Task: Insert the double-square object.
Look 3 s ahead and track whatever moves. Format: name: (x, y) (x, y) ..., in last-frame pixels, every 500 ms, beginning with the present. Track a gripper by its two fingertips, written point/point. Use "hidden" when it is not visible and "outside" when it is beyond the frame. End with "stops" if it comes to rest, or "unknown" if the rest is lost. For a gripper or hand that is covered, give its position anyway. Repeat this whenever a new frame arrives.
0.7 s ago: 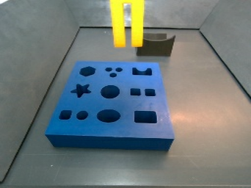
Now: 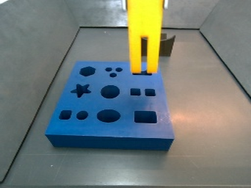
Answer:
yellow double-square peg: (145, 27) (154, 31) (154, 38) (152, 47) (151, 53) (151, 57) (151, 62)
robot gripper: (125, 10)/(166, 9) (135, 16)/(177, 18) (136, 25)/(177, 27) (135, 35)/(173, 37) (135, 43)/(171, 44) (135, 49)/(171, 50) (135, 55)/(170, 56)

